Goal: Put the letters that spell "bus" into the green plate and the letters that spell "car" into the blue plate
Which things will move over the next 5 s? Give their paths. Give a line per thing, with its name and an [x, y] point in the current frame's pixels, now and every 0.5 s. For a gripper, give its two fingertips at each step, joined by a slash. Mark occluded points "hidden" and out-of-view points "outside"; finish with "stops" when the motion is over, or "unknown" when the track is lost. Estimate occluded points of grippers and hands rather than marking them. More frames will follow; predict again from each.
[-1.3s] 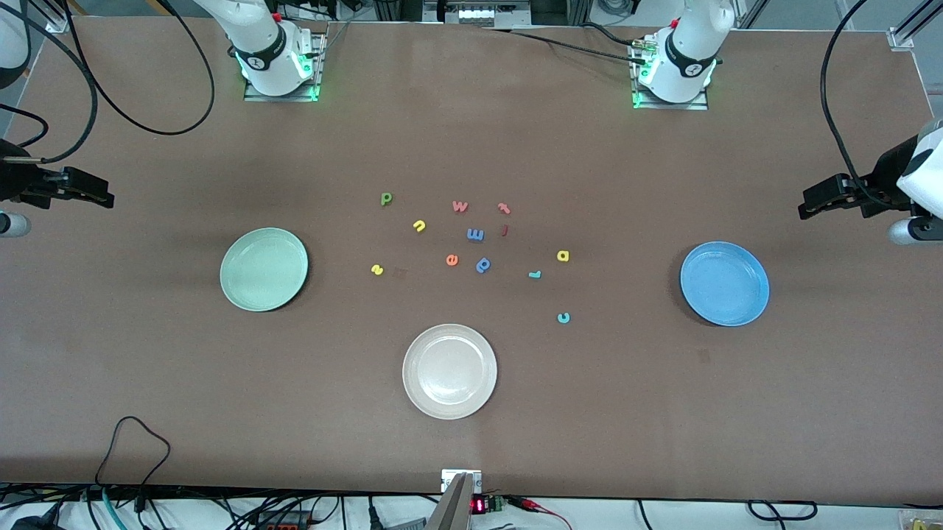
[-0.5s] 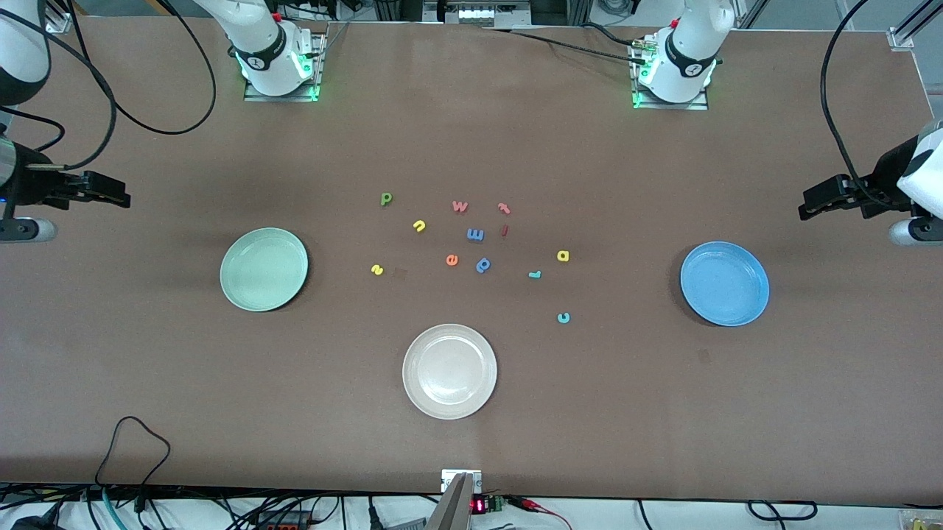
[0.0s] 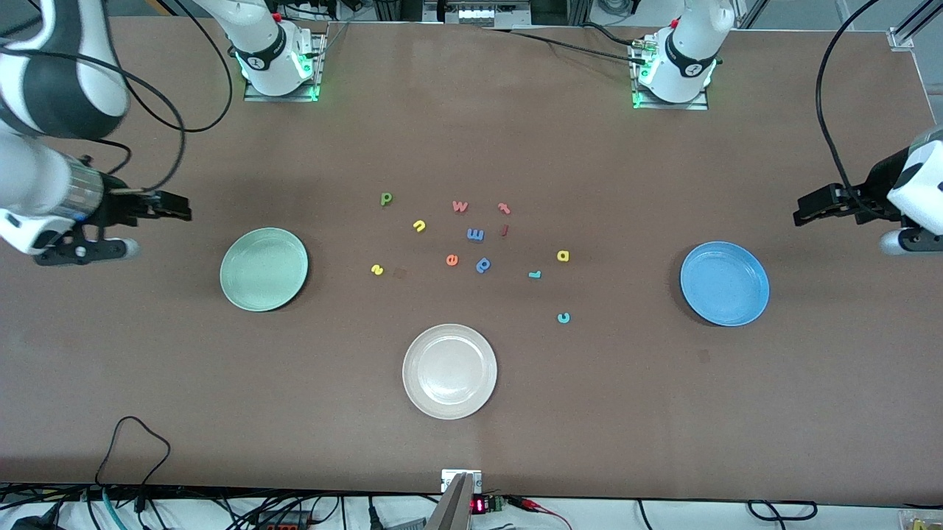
yellow letter s: [377, 269] hidden hidden hidden hidden hidden hidden [340, 277] hidden hidden [274, 269]
robot's left gripper: [792, 225]/[848, 222] [737, 256]/[788, 257] [663, 278]/[703, 284] [597, 298]/[623, 303] [582, 314]/[607, 317] [566, 314]/[588, 313] [563, 318]/[584, 315] [556, 315]/[576, 312] [562, 316]/[573, 314] [605, 322]/[616, 322] [711, 289]/[723, 290]
robot's right gripper: [141, 222]/[190, 217] [249, 251]/[292, 247] [316, 279]/[355, 270] [347, 284]/[384, 272] [358, 277]/[393, 264] [360, 274]/[388, 264] [369, 272]/[381, 267] [361, 276]/[371, 272] [285, 280]/[297, 277] [259, 268]/[270, 266] [247, 269]/[278, 265]

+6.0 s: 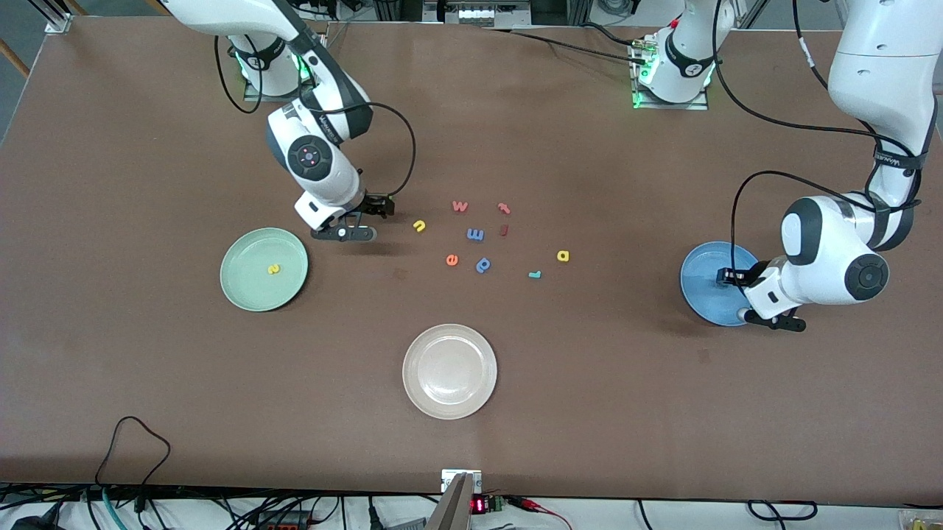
robot's left gripper: [720, 272]/[740, 275] [694, 283]/[722, 289] [588, 279]/[604, 282] [542, 280]/[557, 281] [532, 277]/[550, 278] [527, 273]/[544, 274] [527, 271]/[543, 273] [530, 271]/[544, 273] [530, 271]/[543, 273] [536, 273]/[549, 275] [648, 289]/[662, 288]
robot's right gripper: [346, 213]/[383, 214] [368, 202]/[402, 202] [370, 199]/[401, 199] [370, 196]/[398, 196] [378, 196]/[395, 196] [380, 197]/[391, 197] [346, 221]/[358, 222] [256, 254]/[268, 254] [241, 257]/[254, 257] [233, 259]/[272, 256] [315, 233]/[355, 235]

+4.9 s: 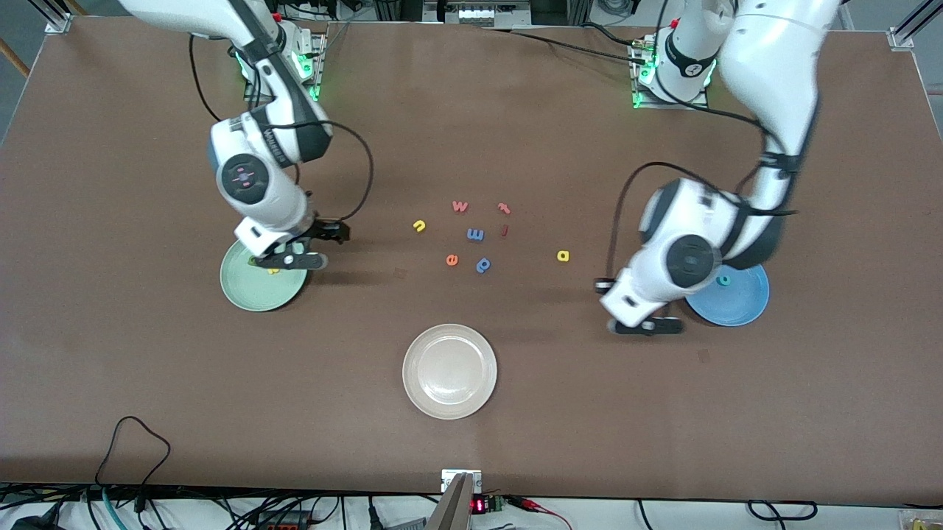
yellow letter u: [420, 225] [420, 225] [420, 225] [420, 225] [420, 225] hidden hidden hidden hidden [286, 269] [286, 269]
robot's left gripper: [612, 287]/[626, 286] [714, 276]/[727, 275] [703, 266]/[716, 265] [689, 273]/[720, 274] [622, 275]/[640, 274] [551, 253]/[571, 253] [552, 255]/[573, 257] [552, 253]/[573, 258] [552, 256]/[571, 265] [549, 250]/[567, 261] [549, 248]/[567, 260]
robot's right gripper: [296, 240]/[336, 240] [364, 224]/[402, 228] [395, 224]/[423, 224] [402, 223]/[428, 222] [406, 224]/[429, 224] [411, 225]/[426, 225] [413, 226]/[425, 226] [352, 249]/[365, 249] [278, 260]/[291, 261] [264, 260]/[284, 262] [209, 248]/[252, 254]

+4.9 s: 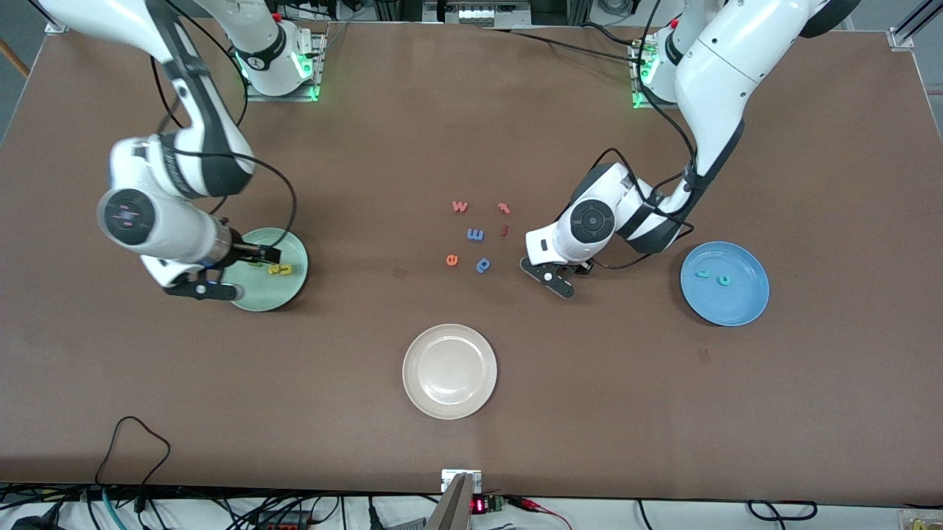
robot's right gripper: [231, 255]/[272, 259] [121, 222]/[172, 229] [70, 199]/[124, 204] stops

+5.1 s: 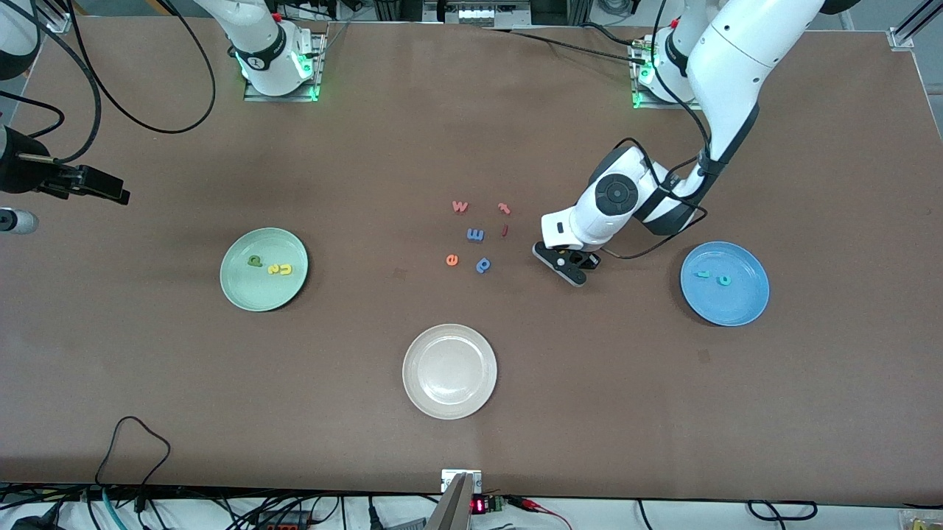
robot's left gripper: [559, 250]/[569, 257] [591, 260]/[602, 267] [679, 266]/[693, 269] [712, 259]/[725, 261] [720, 258]/[733, 259] [733, 263]/[746, 263] [736, 276]/[765, 275] [752, 300]/[800, 299] [796, 286]/[854, 282] [804, 255]/[862, 251] [794, 213]/[851, 209]

